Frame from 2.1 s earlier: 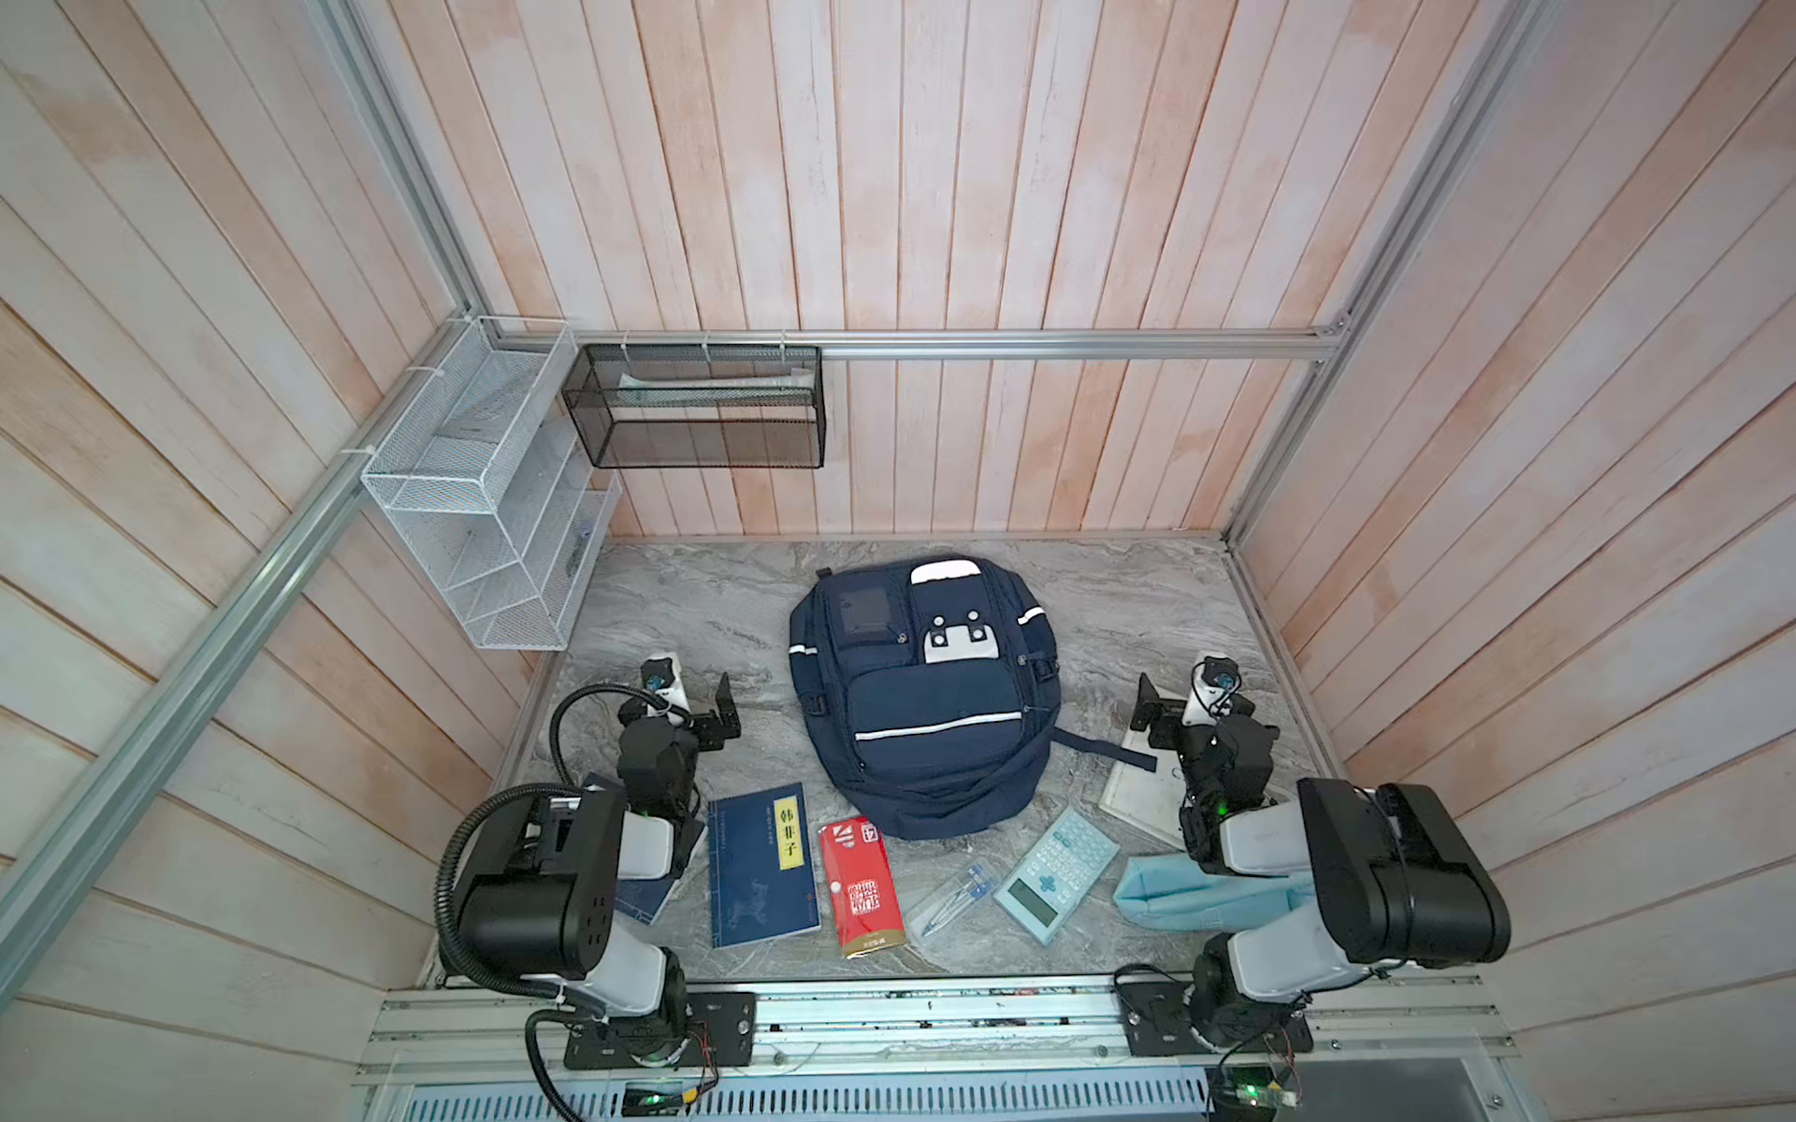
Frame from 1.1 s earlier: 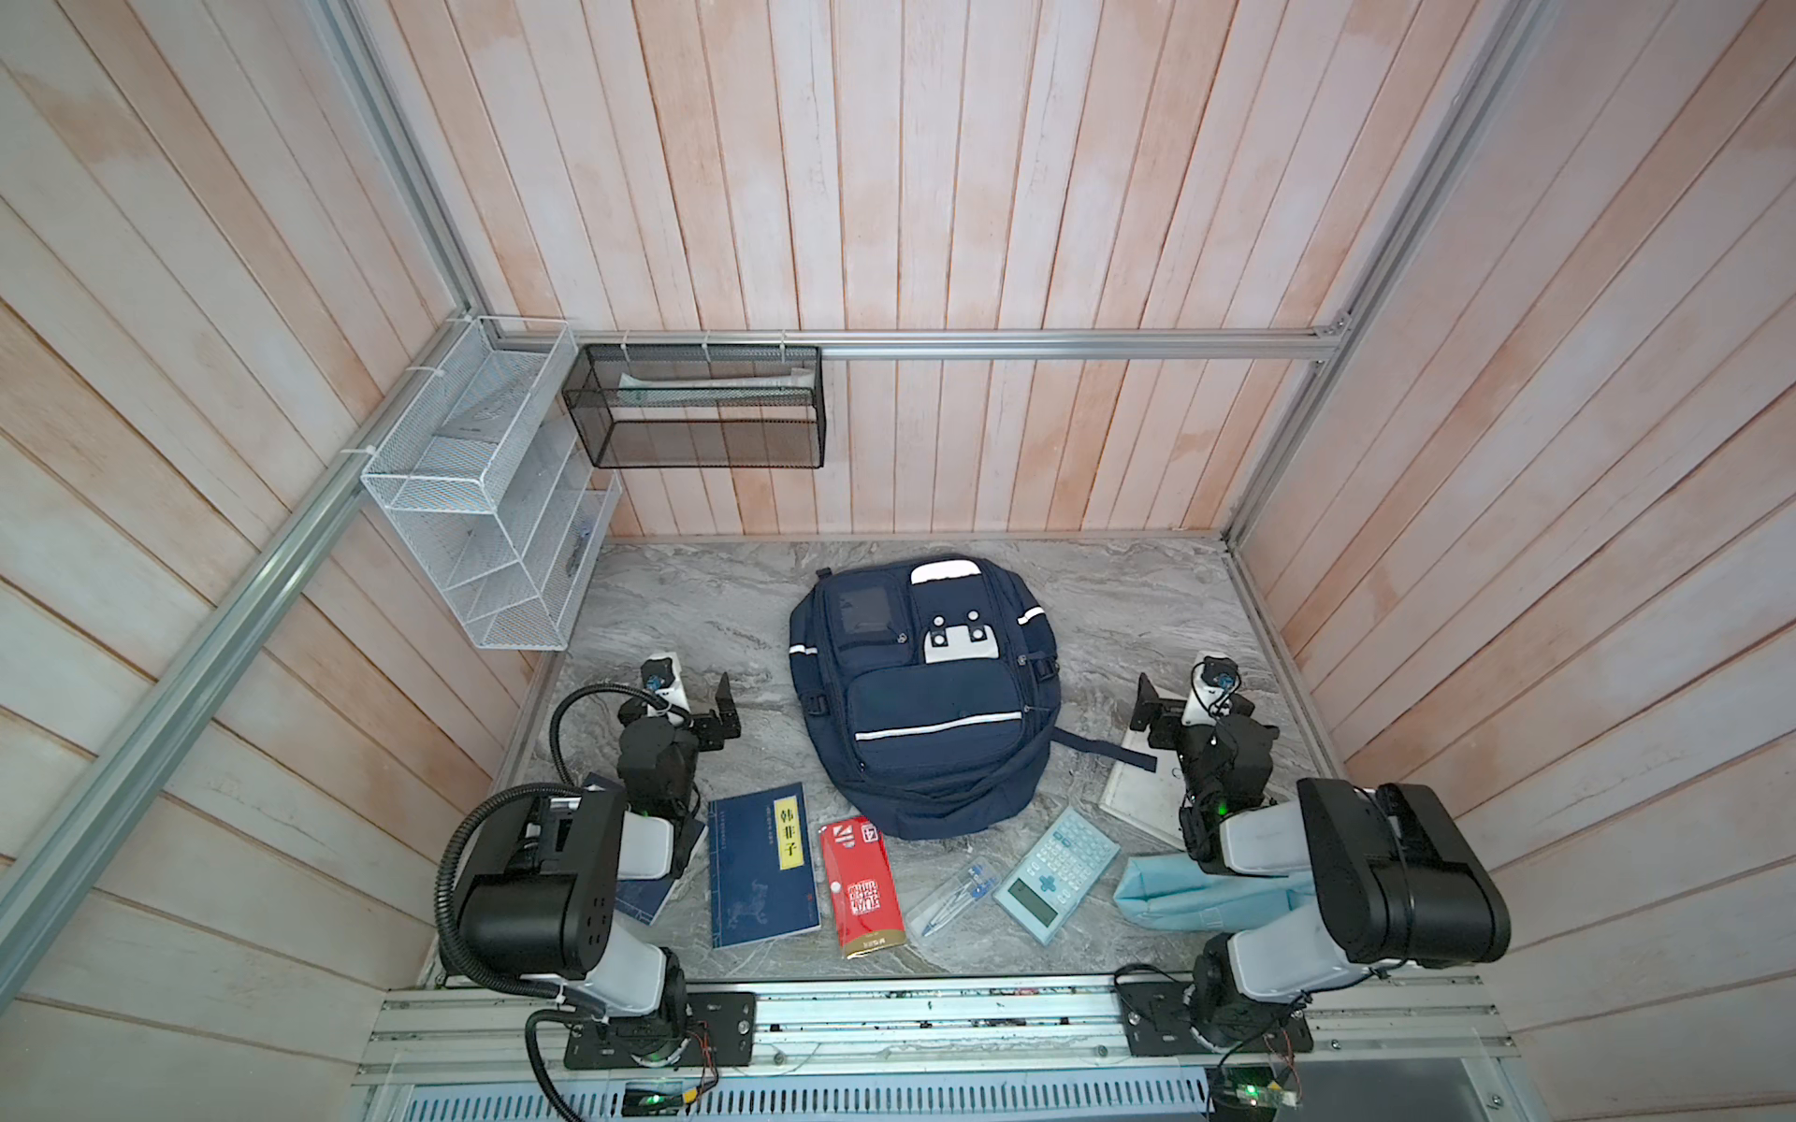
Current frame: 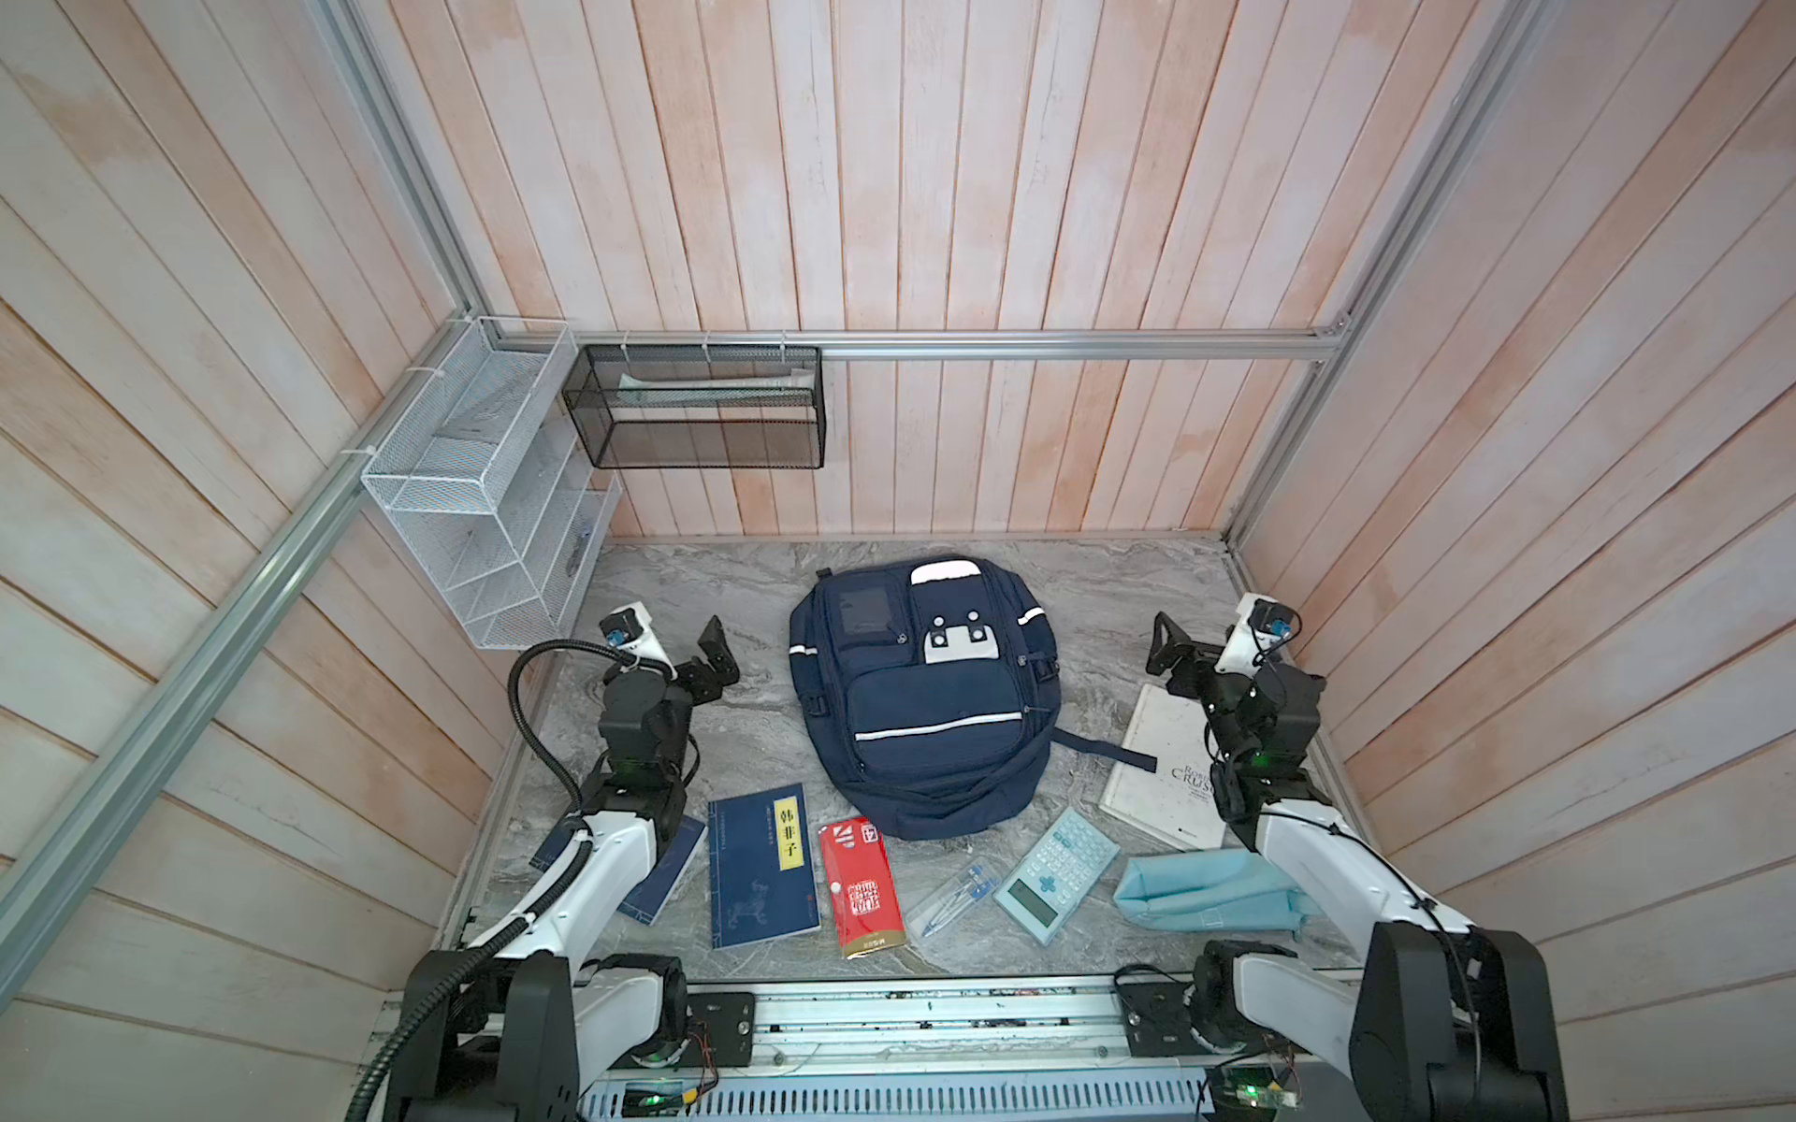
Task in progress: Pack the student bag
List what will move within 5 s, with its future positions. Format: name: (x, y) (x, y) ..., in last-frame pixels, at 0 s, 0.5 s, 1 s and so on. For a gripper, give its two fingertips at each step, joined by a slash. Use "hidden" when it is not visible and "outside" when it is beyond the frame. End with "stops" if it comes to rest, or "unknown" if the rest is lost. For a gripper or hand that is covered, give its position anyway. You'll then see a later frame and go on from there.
navy backpack: (926, 693) (929, 691) (935, 684) (938, 663) (925, 659) (933, 655) (936, 636) (919, 631) stops
robot's left gripper: (653, 641)/(719, 621) (801, 672)/(834, 663) (845, 662)/(854, 659) (872, 595)/(879, 593) (843, 590)/(876, 582) (844, 727)/(865, 723) (837, 656)/(851, 652) (788, 625)/(838, 611) (828, 707)/(874, 703) (826, 745)/(867, 744) (903, 757)/(927, 770)
robot's right gripper: (1160, 615)/(1224, 628) (1060, 623)/(1100, 633) (1033, 650)/(1044, 653) (1021, 663)/(1031, 665) (1021, 670)/(1050, 676) (1044, 654)/(1061, 660) (1018, 696)/(1027, 698) (1000, 689)/(1031, 674) (962, 729)/(971, 696) (961, 721)/(962, 719) (946, 716)/(947, 715)

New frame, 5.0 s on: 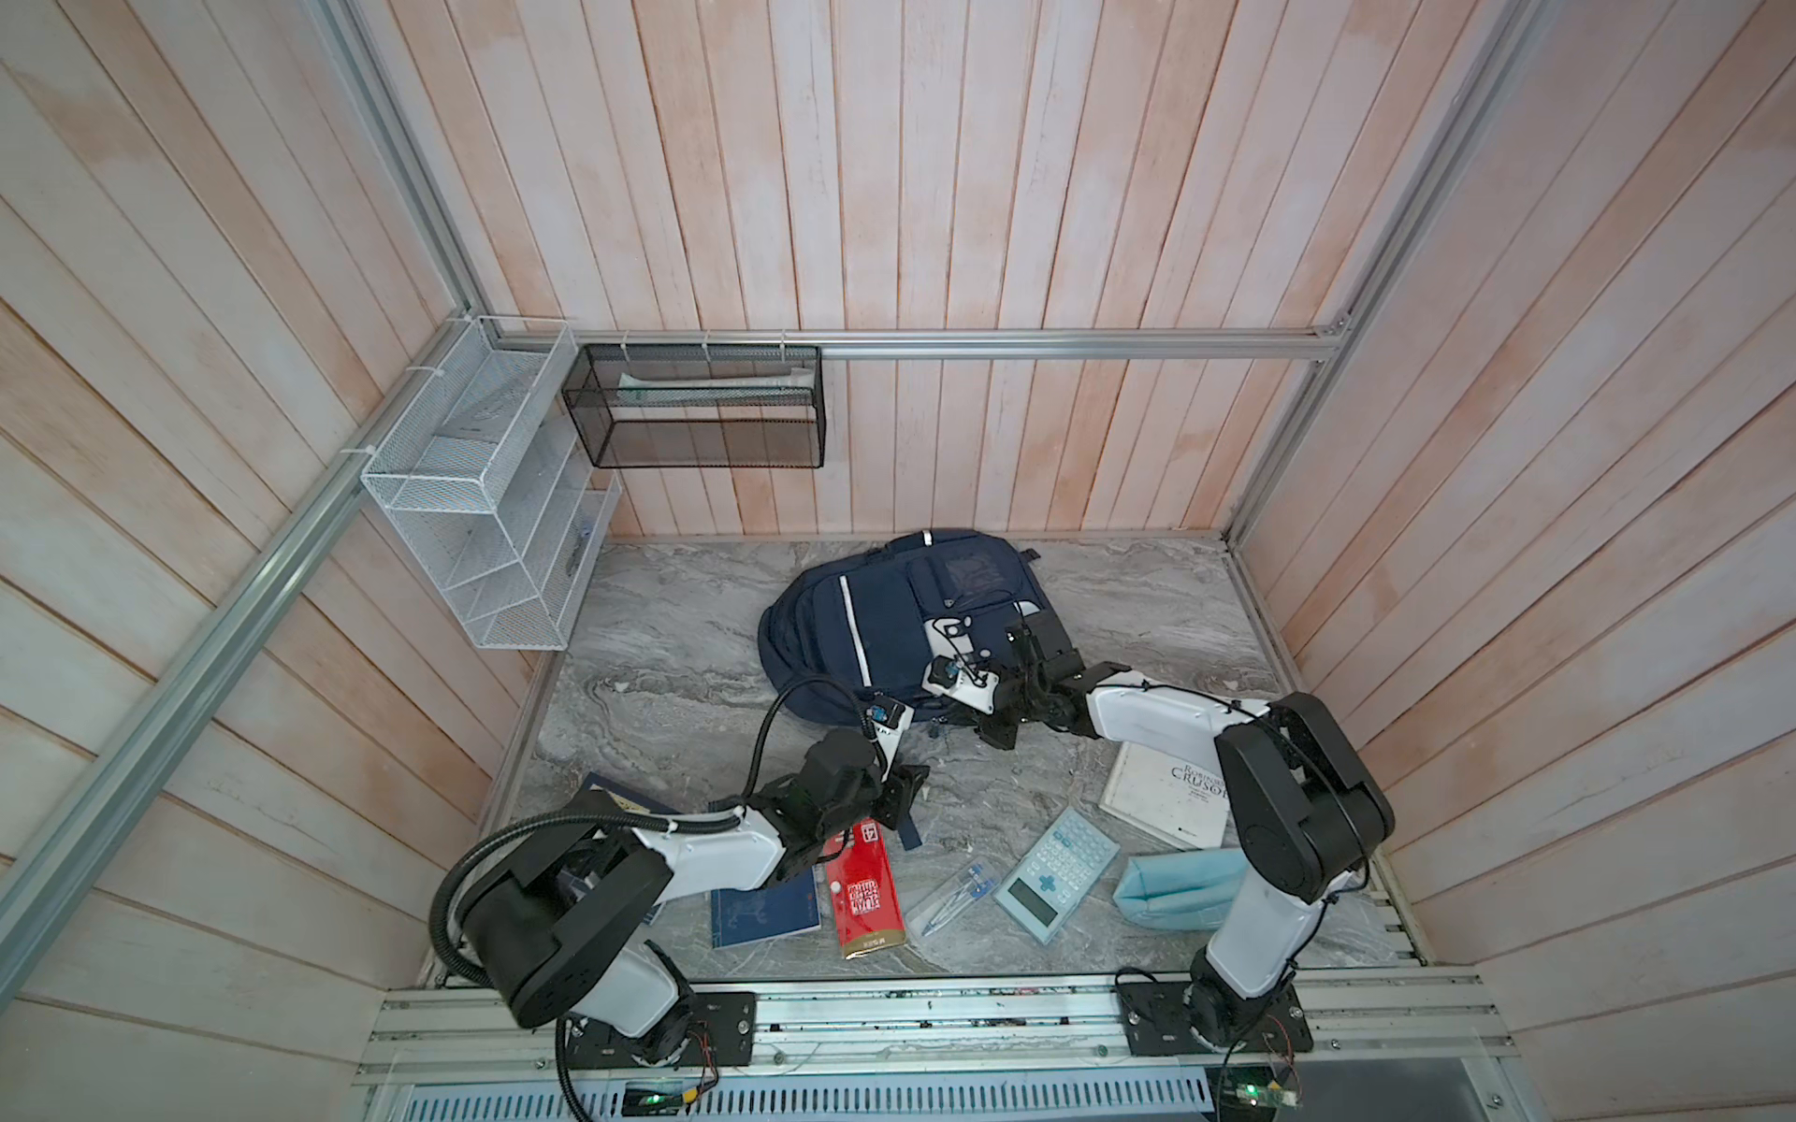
navy backpack: (909, 631) (903, 633) (901, 634) (901, 634) (901, 634) (906, 634) (918, 635) (934, 640) (941, 647) (952, 651) (956, 659)
robot's left gripper: (903, 757)/(927, 771) (927, 735)/(948, 745) (930, 735)/(930, 736) (924, 739)/(947, 747) (937, 720)/(938, 721) (901, 728)/(903, 729) (877, 731)/(878, 731) (902, 743)/(904, 743) (867, 733)/(869, 733) (883, 737)/(884, 737) (915, 756)/(917, 756)
robot's right gripper: (946, 716)/(947, 715) (941, 721)/(942, 720) (944, 712)/(945, 710) (944, 711)/(944, 709) (944, 716)/(945, 715) (953, 717)/(953, 716) (982, 708)/(987, 700) (914, 735)/(921, 701) (933, 747)/(933, 746) (975, 723)/(981, 710) (926, 751)/(933, 727)

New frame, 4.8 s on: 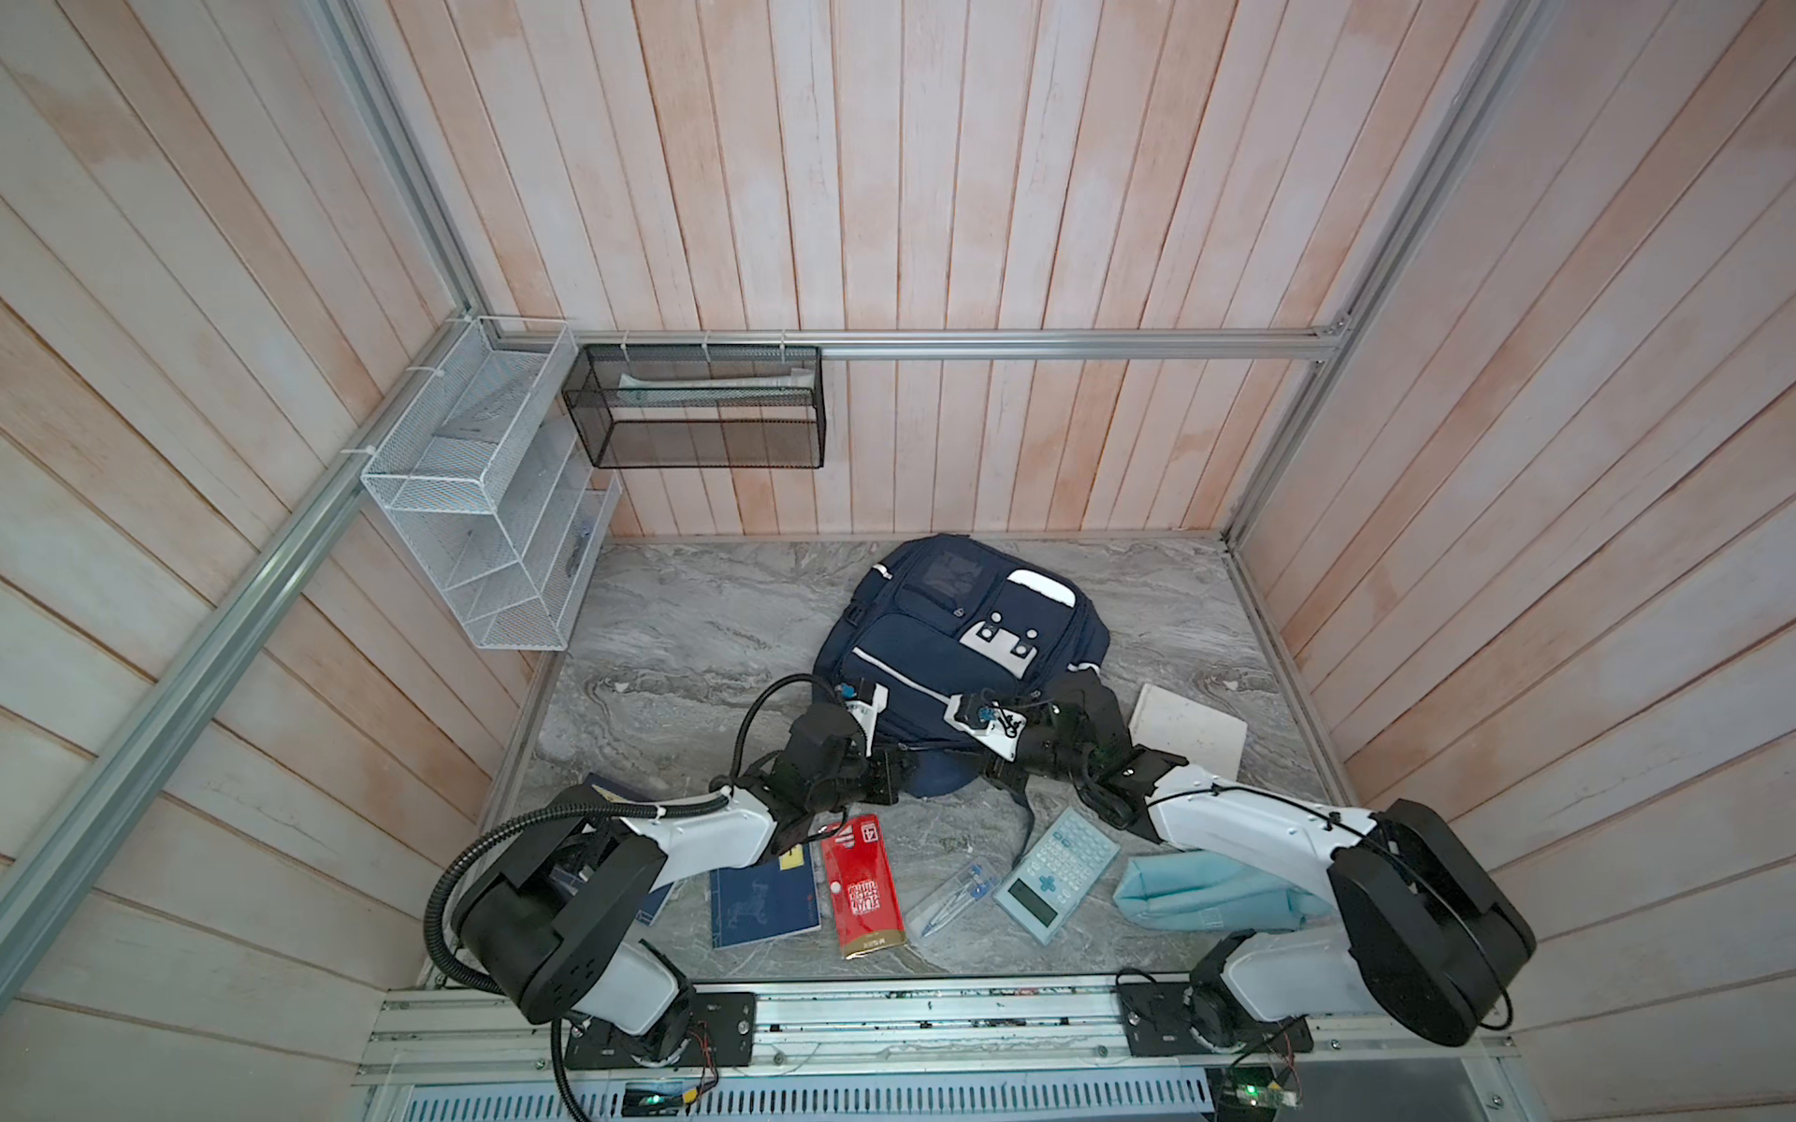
navy backpack: (957, 659) (955, 659) (942, 659) (919, 661) (912, 662) (914, 662) (913, 668) (912, 665) stops
robot's left gripper: (914, 760)/(916, 760) (902, 746)/(903, 746) (848, 723)/(849, 723) (901, 771)/(902, 771) (895, 761)/(897, 761) (842, 735)/(843, 735) (880, 755)/(881, 755) (844, 743)/(845, 743) (833, 726)/(834, 726) (821, 710)/(832, 708) (766, 727)/(820, 708)
robot's right gripper: (946, 753)/(959, 715) (932, 755)/(933, 754) (962, 735)/(962, 733) (937, 771)/(952, 727) (919, 761)/(919, 761) (959, 744)/(962, 735) (928, 773)/(943, 737) (932, 758)/(932, 758) (1000, 740)/(1001, 739) (1012, 728)/(1014, 726) (985, 735)/(1039, 703)

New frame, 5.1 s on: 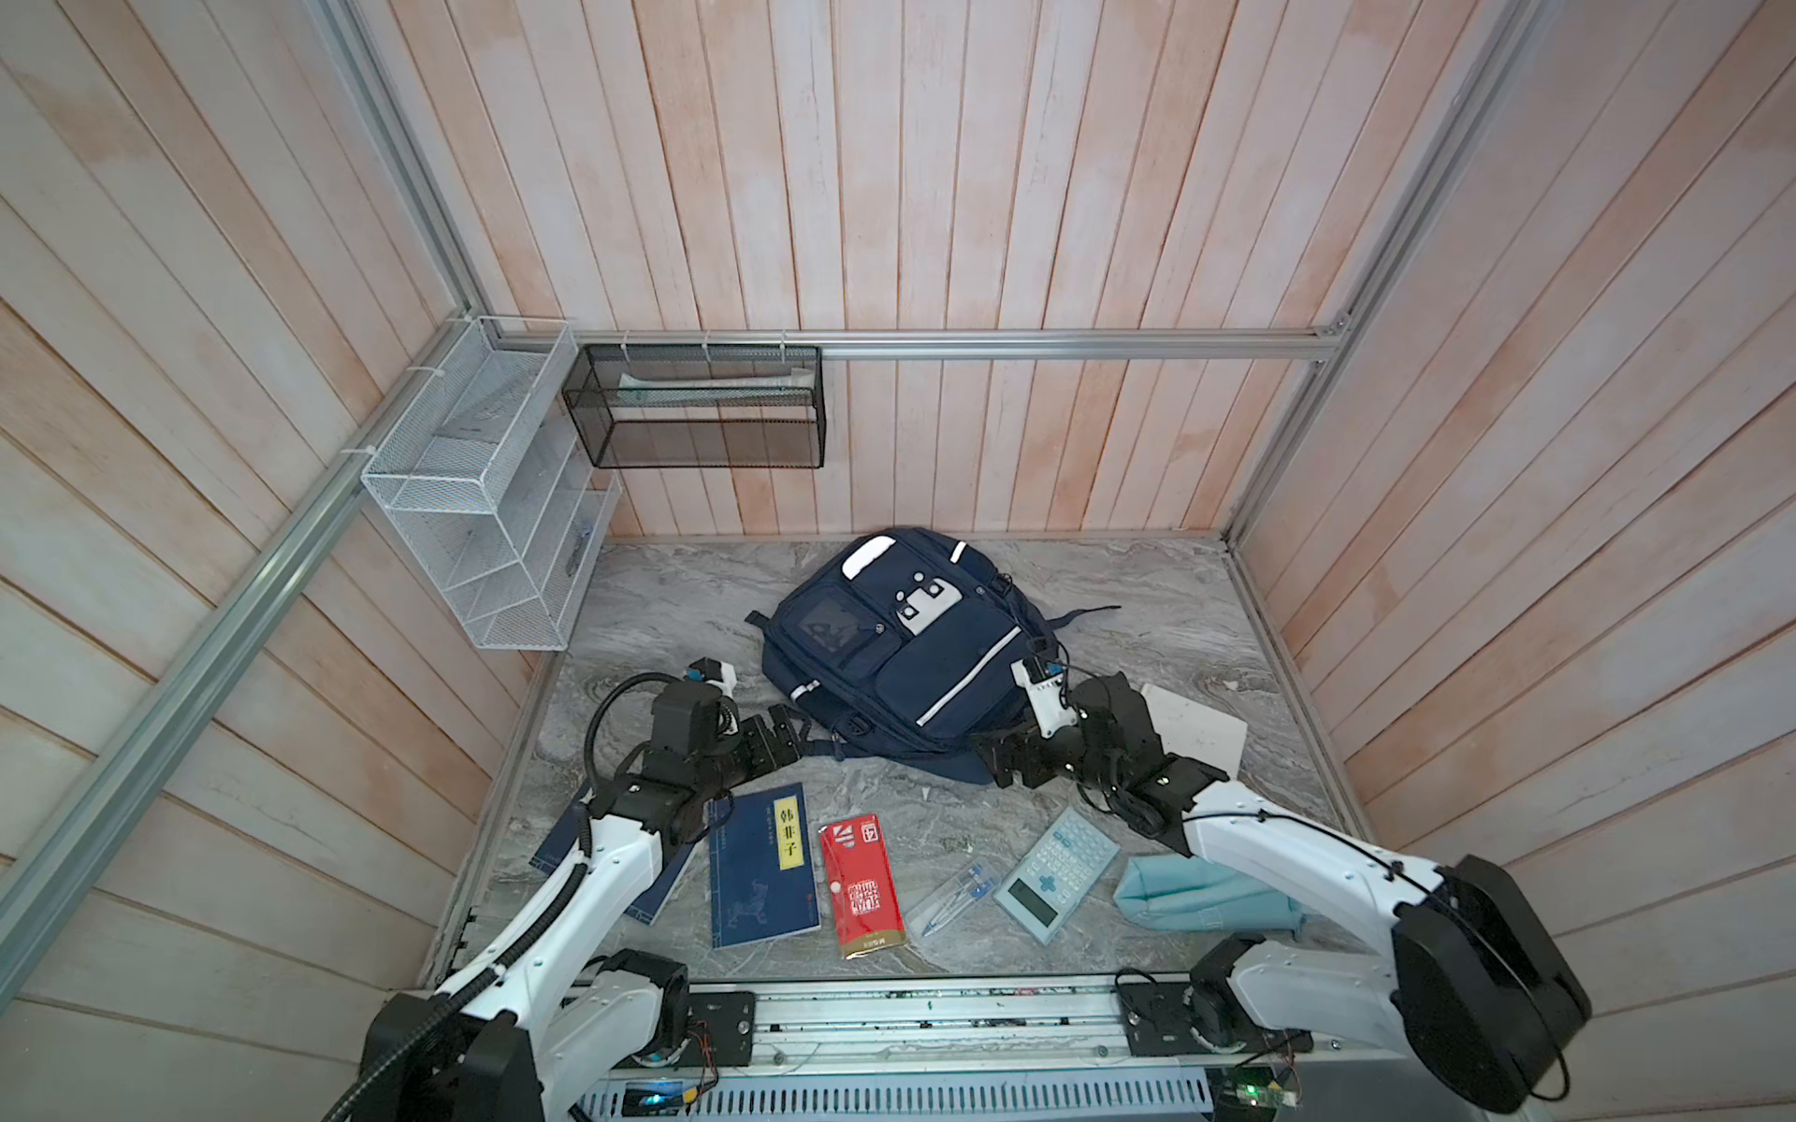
blue book with yellow label: (760, 864) (760, 864) (760, 864) (761, 855) (793, 788) (863, 753) (878, 759) (901, 753) (971, 727) (1055, 708) (1110, 694)
robot's left gripper: (753, 745)/(809, 722) (717, 848)/(774, 807) (728, 832)/(771, 794) (724, 826)/(766, 789) (739, 767)/(788, 746) (800, 748)/(838, 750) (861, 749)/(863, 751) (886, 742)/(887, 744) (892, 684)/(934, 706) (943, 669)/(990, 698) (977, 690)/(977, 690)
robot's right gripper: (970, 740)/(1020, 716) (824, 792)/(855, 777) (786, 813)/(804, 807) (788, 806)/(788, 805) (821, 727)/(822, 727) (895, 714)/(896, 714) (920, 706)/(920, 706) (918, 750)/(926, 732) (999, 716)/(1000, 715) (1138, 675)/(1141, 675) (1125, 705)/(1127, 706)

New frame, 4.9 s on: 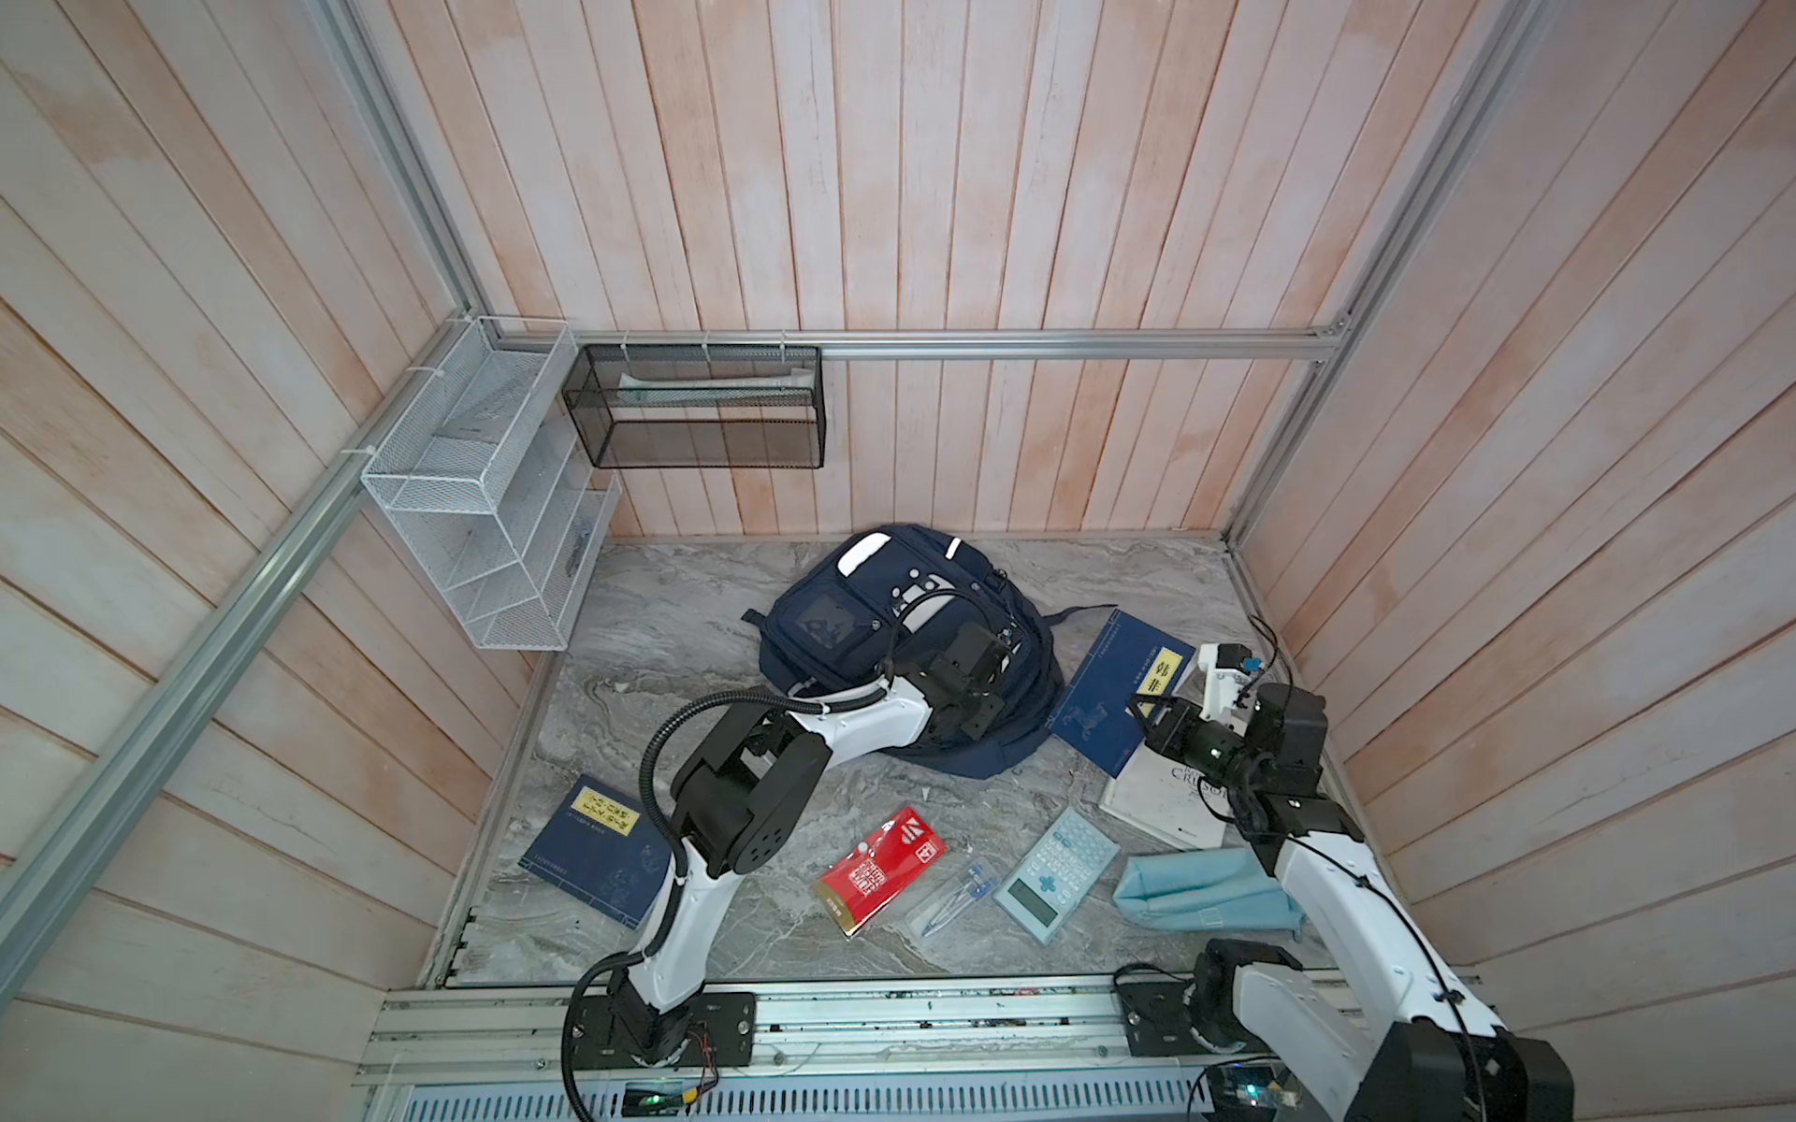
blue book with yellow label: (1122, 693) (1051, 693) (968, 673) hidden hidden hidden hidden hidden hidden hidden hidden
white book: (1173, 766) (1173, 766) (1173, 766) (1173, 766) (1173, 766) (1173, 766) (1173, 766) (1173, 766) (1167, 765) (1141, 762) (1121, 755)
robot's left gripper: (970, 687)/(985, 699) (968, 627)/(969, 628) (979, 608)/(981, 609) (954, 615)/(956, 615) (958, 621)/(959, 622) (953, 635)/(1005, 641) (1088, 705)/(1130, 711) (1093, 731)/(1138, 740) (1085, 723)/(1130, 732) (1086, 724)/(1125, 726) (1077, 712)/(1105, 706)
robot's right gripper: (1131, 698)/(1133, 699) (1064, 701)/(1065, 703) (961, 650)/(962, 652) (947, 643)/(960, 660) (1012, 673)/(1045, 685) (1133, 685)/(1179, 718) (1193, 715)/(1242, 758) (1162, 698)/(1203, 730) (1188, 710)/(1240, 753) (1160, 718)/(1190, 749) (1171, 736)/(1173, 737)

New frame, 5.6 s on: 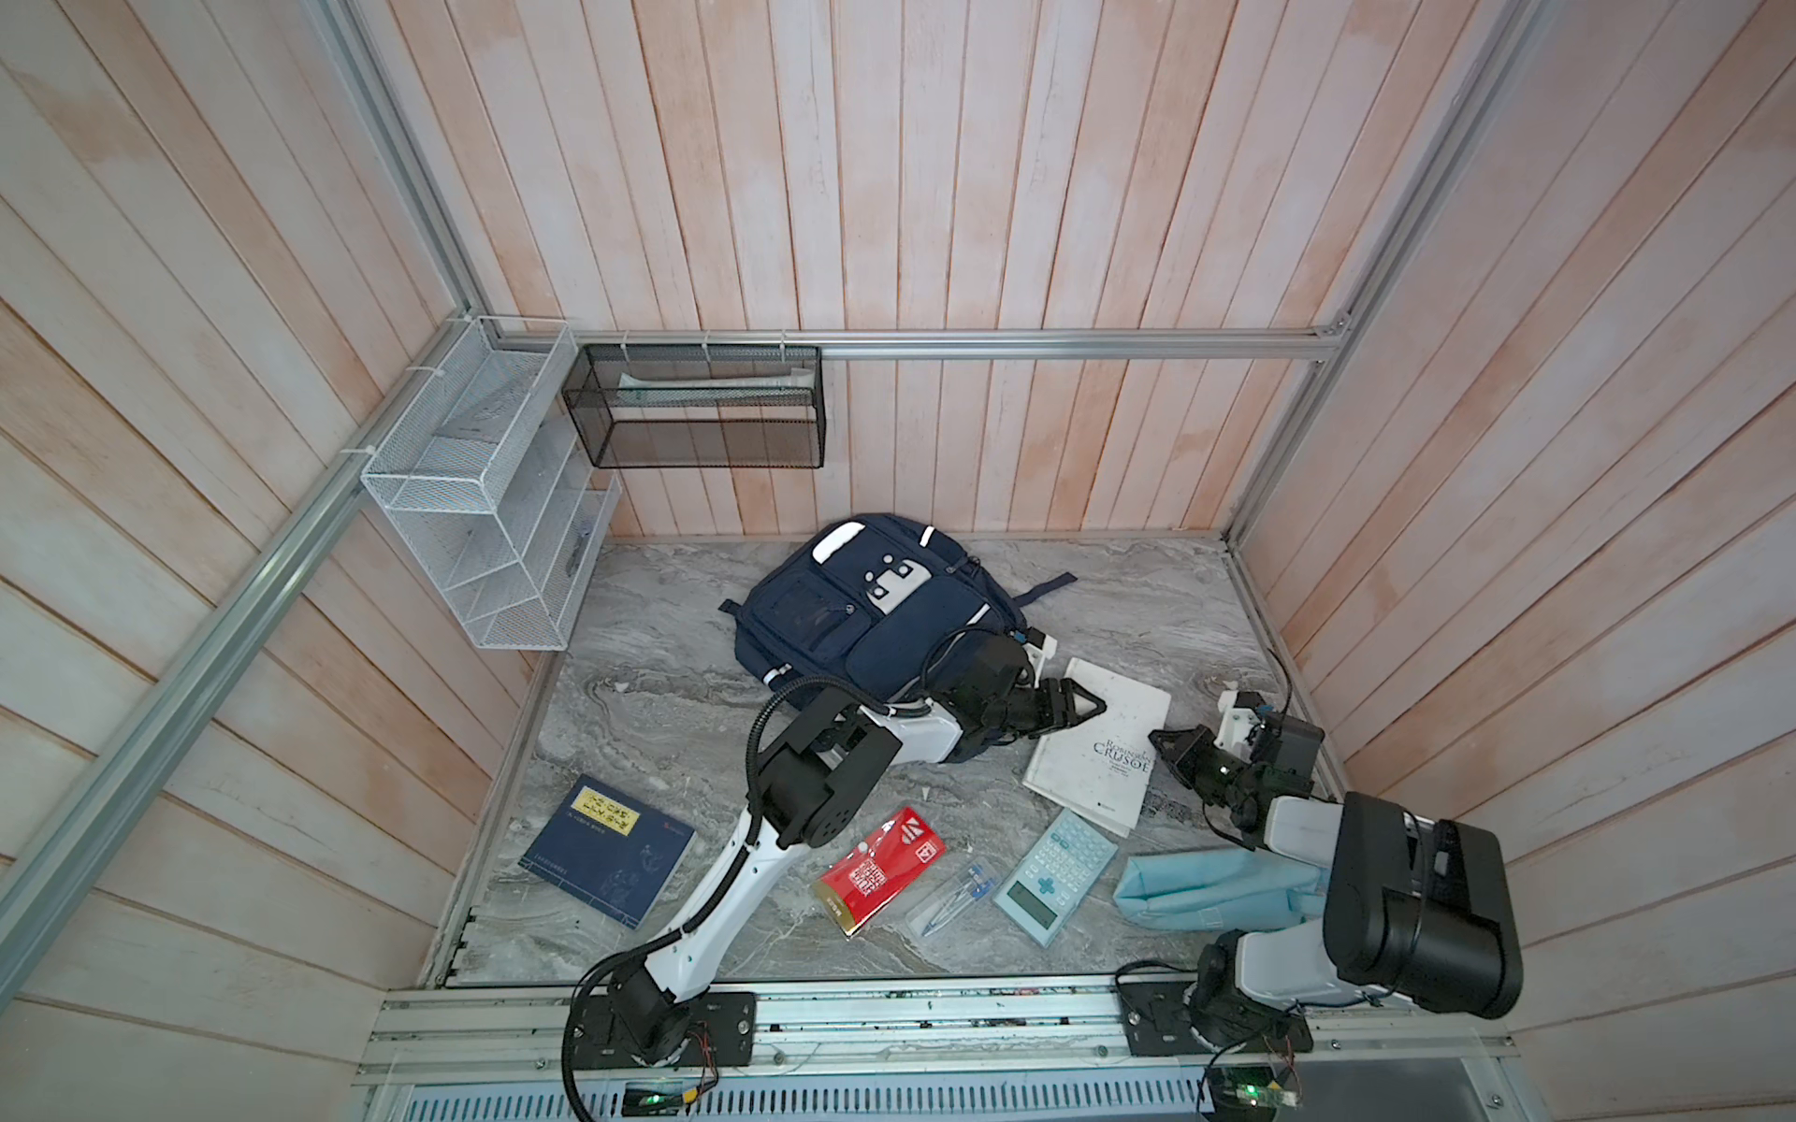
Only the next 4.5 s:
white book: (1097, 746) (1097, 731) (1094, 705) (1089, 707) (1110, 701) (1086, 715) (1005, 728) (939, 694) hidden hidden
robot's left gripper: (1080, 716)/(1107, 707) (1087, 704)/(1093, 701) (1085, 670)/(1090, 667) (1021, 666)/(1052, 652) (940, 653)/(977, 662) (952, 669)/(954, 669) (940, 596)/(942, 597) (944, 598)/(946, 599) (944, 618)/(945, 618) (903, 658)/(956, 657)
robot's right gripper: (1151, 736)/(1152, 737) (1138, 722)/(1156, 741) (1107, 691)/(1120, 696) (1108, 698)/(1111, 699) (1131, 691)/(1134, 692) (1117, 696)/(1121, 699) (1019, 695)/(1022, 699) (925, 629)/(928, 633) (970, 646)/(987, 662) (1005, 676)/(1055, 678)

